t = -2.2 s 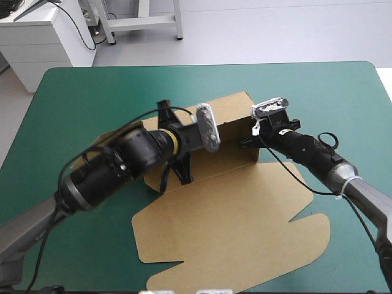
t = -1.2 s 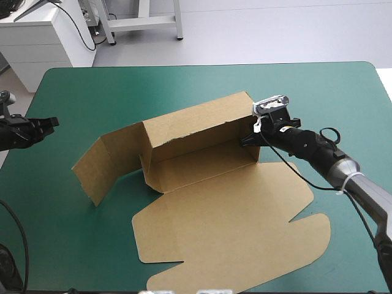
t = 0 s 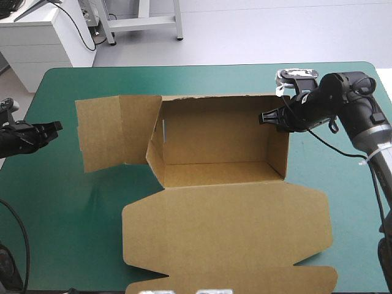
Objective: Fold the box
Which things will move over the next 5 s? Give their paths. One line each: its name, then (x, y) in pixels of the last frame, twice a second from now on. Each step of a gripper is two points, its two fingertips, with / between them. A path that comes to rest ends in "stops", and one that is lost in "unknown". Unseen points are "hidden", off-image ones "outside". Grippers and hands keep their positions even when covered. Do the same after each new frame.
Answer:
brown cardboard box: (215, 197) (219, 199) (221, 201) (222, 198) (223, 194) (223, 194) (223, 194) (223, 194) (222, 195) (221, 196) (217, 187)
right gripper: (276, 127)/(282, 126) (272, 133)/(278, 133) (268, 137)/(274, 136) (264, 130)/(273, 130) (258, 117)/(283, 117) (259, 104)/(295, 105) (262, 115)/(300, 116) (256, 134)/(292, 134) (257, 139)/(282, 138) (263, 140)/(273, 139) (270, 130)/(276, 128)

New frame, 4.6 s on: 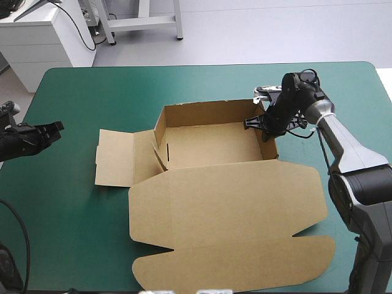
brown cardboard box: (221, 197) (216, 184) (211, 172) (207, 162) (205, 158) (204, 154) (209, 152) (214, 151) (229, 151) (233, 151) (235, 151)
left gripper: (51, 135)/(50, 134) (51, 134)/(49, 133) (50, 133)/(48, 132) (50, 134)/(49, 132) (54, 136)/(53, 134) (64, 137)/(63, 135) (99, 131)/(98, 127) (134, 124)/(133, 119) (150, 111)/(149, 107) (158, 104)/(158, 98) (168, 113)/(168, 107)
right gripper: (264, 141)/(270, 139) (273, 126)/(279, 124) (281, 112)/(287, 110) (286, 101)/(292, 99) (285, 97)/(291, 95) (284, 94)/(289, 91) (279, 93)/(285, 91) (275, 92)/(281, 90) (278, 92)/(283, 90) stops

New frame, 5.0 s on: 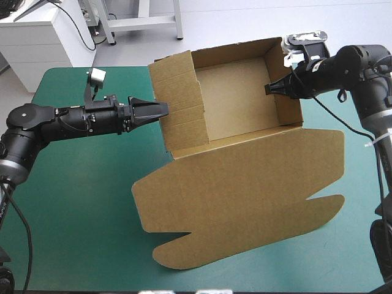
brown cardboard box: (236, 151) (231, 155) (221, 149) (238, 153) (234, 153) (230, 151) (226, 149) (219, 155) (213, 177) (214, 194) (217, 195)
left gripper: (168, 112)/(168, 106) (168, 117)/(168, 112) (162, 109)/(161, 104) (181, 118)/(174, 111) (176, 116)/(165, 104) (168, 113)/(155, 104) (159, 109)/(144, 104) (152, 108)/(140, 106) (154, 118)/(148, 118) (162, 134)/(156, 134) (168, 136)/(158, 136)
right gripper: (279, 93)/(285, 91) (271, 95)/(276, 92) (263, 89)/(269, 87) (271, 88)/(277, 86) (268, 89)/(273, 86) (266, 89)/(271, 87) (264, 90)/(269, 88) (261, 95)/(267, 93) (257, 114)/(263, 113) (256, 133)/(261, 133) (255, 135)/(266, 134)

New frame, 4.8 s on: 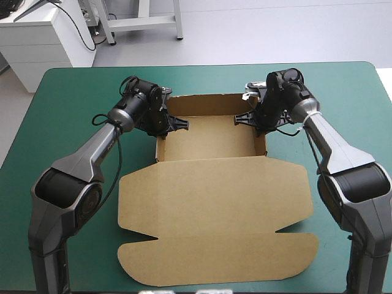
brown cardboard box: (214, 194) (220, 195) (226, 196) (226, 196) (226, 196) (226, 196) (226, 196) (226, 196) (226, 196) (227, 197) (264, 187)
left gripper: (165, 137)/(159, 137) (174, 135)/(156, 135) (183, 132)/(154, 132) (172, 101)/(138, 102) (145, 81)/(107, 82) (118, 113)/(74, 112) (89, 201)/(38, 197) (84, 241)/(33, 243) (84, 247)/(34, 252) stops
right gripper: (257, 135)/(263, 135) (251, 135)/(270, 134) (245, 134)/(277, 132) (255, 105)/(290, 104) (262, 94)/(300, 92) (263, 95)/(300, 93) (260, 105)/(295, 102) (260, 126)/(291, 123) (253, 137)/(280, 133) (261, 138)/(268, 136) outside

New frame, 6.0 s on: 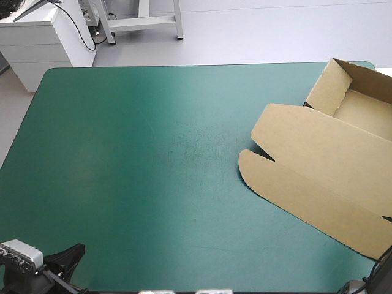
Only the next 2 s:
right gripper: outside outside outside (352, 114)/(389, 117) (336, 152)/(378, 148)

